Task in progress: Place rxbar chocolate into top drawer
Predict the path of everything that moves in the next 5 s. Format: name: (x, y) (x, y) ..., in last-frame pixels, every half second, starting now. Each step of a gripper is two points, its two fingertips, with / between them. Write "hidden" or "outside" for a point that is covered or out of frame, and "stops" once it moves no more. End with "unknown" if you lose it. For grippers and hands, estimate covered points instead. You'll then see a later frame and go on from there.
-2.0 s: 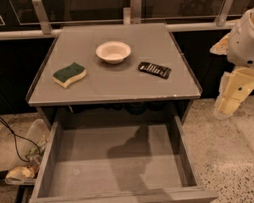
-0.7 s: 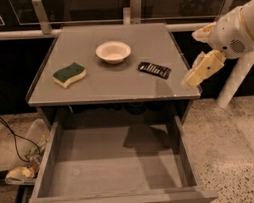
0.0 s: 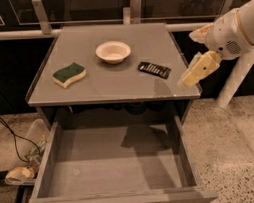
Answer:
robot gripper: (181, 86)/(190, 36) (168, 81)/(181, 36) (160, 78)/(173, 39) (156, 79)/(168, 43) (153, 81)/(164, 47) (151, 83)/(161, 50) (150, 83)/(160, 52) (149, 83)/(160, 53) (149, 82)/(160, 53) (149, 79)/(156, 59) (148, 77)/(153, 64)

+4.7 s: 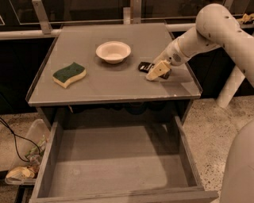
black rxbar chocolate bar: (155, 70) (152, 73) (152, 73) (152, 74) (154, 73) (157, 72) (162, 76) (165, 83) (162, 88) (152, 113) (144, 132)
robot gripper: (148, 78)/(154, 62) (148, 76)/(152, 65) (148, 76)/(151, 66) (148, 76)/(151, 67) (150, 75)/(153, 66) (153, 74)/(156, 64) (159, 79)/(161, 68) (163, 87)/(165, 73) (159, 93)/(161, 79) (150, 119)/(151, 102) (142, 139)/(143, 121)

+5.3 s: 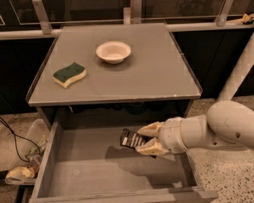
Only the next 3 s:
black rxbar chocolate bar: (140, 142) (136, 145) (133, 147) (130, 149) (130, 149) (130, 152) (131, 154)
robot gripper: (137, 149)/(139, 132) (133, 151)/(136, 134) (129, 153)/(133, 137) (127, 154)/(131, 139) (127, 154)/(131, 139) (126, 156)/(131, 139) (125, 157)/(131, 138)

